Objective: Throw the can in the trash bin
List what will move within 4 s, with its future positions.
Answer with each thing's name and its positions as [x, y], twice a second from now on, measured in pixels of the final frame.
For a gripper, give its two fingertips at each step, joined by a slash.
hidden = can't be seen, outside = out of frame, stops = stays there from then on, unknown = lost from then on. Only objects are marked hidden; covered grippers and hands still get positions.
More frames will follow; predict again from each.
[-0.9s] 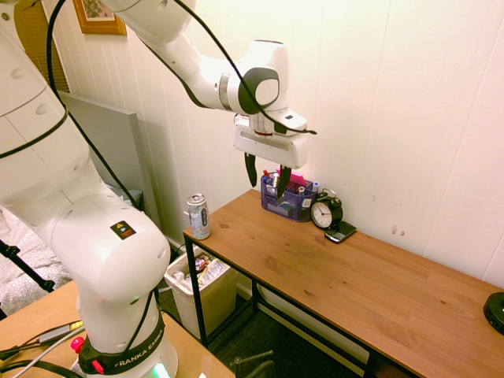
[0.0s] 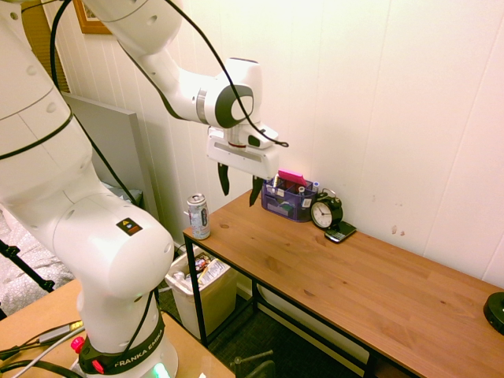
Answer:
silver drink can: [198, 217] [198, 217] [198, 217] [198, 217] [198, 217] [198, 215] [176, 193] [172, 183] [176, 181]
gripper: [252, 206]/[228, 196] [219, 216]/[195, 209] [205, 210]/[182, 202] [205, 211]/[184, 204] [208, 213]/[187, 206] [206, 213]/[190, 208] [187, 192]/[174, 188] [175, 181]/[164, 179] [183, 176]/[171, 174]

